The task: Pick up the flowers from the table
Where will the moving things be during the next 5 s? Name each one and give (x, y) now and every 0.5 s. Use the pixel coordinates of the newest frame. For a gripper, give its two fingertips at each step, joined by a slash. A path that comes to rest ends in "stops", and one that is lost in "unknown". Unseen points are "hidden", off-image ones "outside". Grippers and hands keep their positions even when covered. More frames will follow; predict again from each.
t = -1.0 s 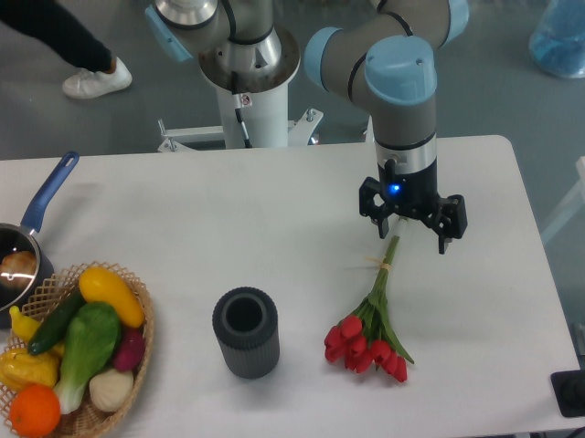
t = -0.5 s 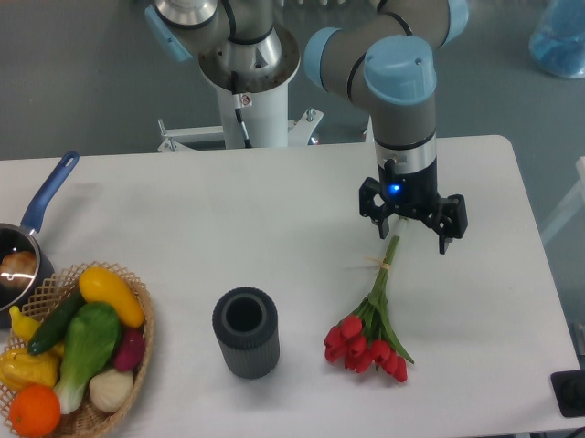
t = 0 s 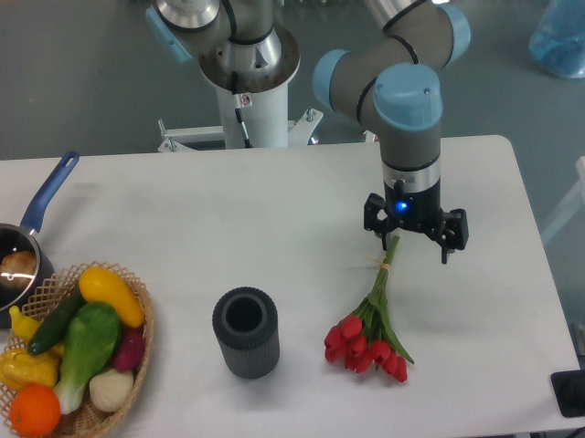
red tulip bouquet: (371, 328) (371, 328) (371, 328) (371, 328) (371, 328) (371, 328) (370, 328) (368, 326) (367, 325) (377, 332) (392, 339)
gripper: (442, 261)/(389, 248) (446, 254)/(396, 241) (428, 274)/(382, 258) (423, 281)/(377, 264) (401, 289)/(358, 268) (396, 285)/(355, 265) (398, 289)/(365, 273) (393, 287)/(374, 277) (389, 285)/(378, 279) (402, 290)/(390, 284) (422, 289)/(408, 285)

